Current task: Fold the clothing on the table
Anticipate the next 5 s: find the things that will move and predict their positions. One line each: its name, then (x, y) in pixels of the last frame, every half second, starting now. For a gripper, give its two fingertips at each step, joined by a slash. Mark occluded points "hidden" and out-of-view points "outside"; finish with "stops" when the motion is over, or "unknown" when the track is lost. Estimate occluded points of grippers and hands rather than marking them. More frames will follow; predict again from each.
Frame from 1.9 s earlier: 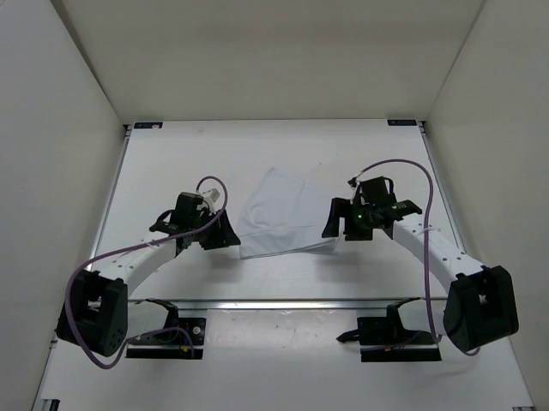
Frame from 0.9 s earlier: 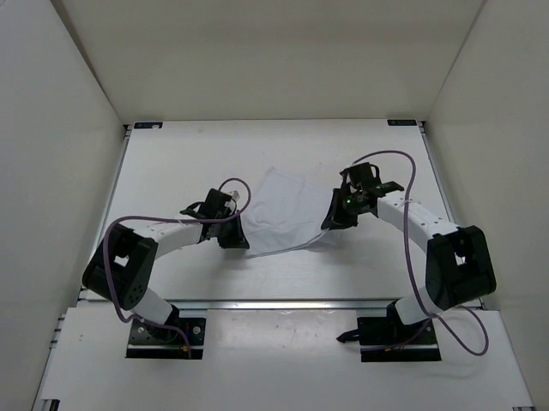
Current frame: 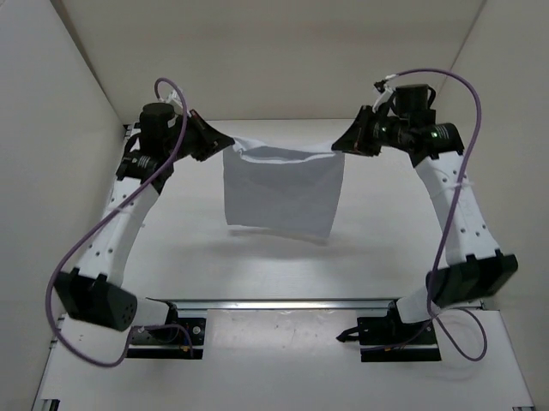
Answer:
white cloth garment: (281, 188) (281, 122) (283, 189) (286, 231) (287, 221) (287, 209) (290, 194) (291, 193) (297, 200) (303, 214) (292, 218)
robot's left gripper: (232, 139)/(232, 139) (230, 114)/(230, 114) (240, 252)/(240, 252) (237, 278)/(237, 278) (241, 234)/(241, 234) (246, 197)/(246, 197) (241, 178)/(241, 171) (245, 184)/(248, 179) (252, 202)/(252, 202) (273, 224)/(273, 224) (272, 224)/(272, 224)
robot's right gripper: (333, 146)/(335, 147) (328, 122)/(330, 123) (330, 244)/(332, 246) (328, 281)/(330, 283) (331, 234)/(332, 235) (328, 201)/(329, 203) (325, 161)/(334, 174) (332, 187)/(348, 195) (332, 202)/(334, 203) (336, 203)/(338, 203) (285, 209)/(287, 209)

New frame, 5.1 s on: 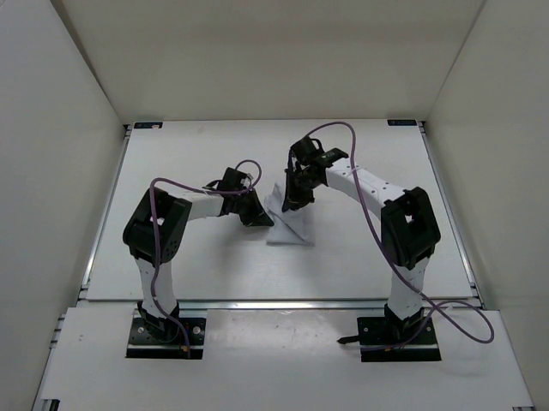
white cloth garment: (290, 218) (303, 220) (308, 219) (308, 218) (297, 228) (296, 230) (294, 225) (290, 220) (286, 223) (277, 226) (271, 229)
robot's left gripper: (272, 224)/(272, 224) (269, 219)/(269, 219) (312, 211)/(312, 211) (306, 217)/(306, 217) (274, 230)/(274, 230) (296, 217)/(296, 217) (293, 221)/(293, 221) (258, 202)/(258, 202) (254, 238)/(254, 238) (254, 237)/(254, 237) (244, 235)/(245, 234)
robot's right gripper: (285, 209)/(287, 210) (344, 219)/(346, 220) (348, 223)/(349, 224) (346, 216)/(348, 217) (338, 227)/(340, 228) (337, 233)/(339, 234) (332, 210)/(334, 211) (319, 196)/(321, 196) (306, 195)/(308, 195) (255, 229)/(257, 229) (245, 222)/(261, 222)

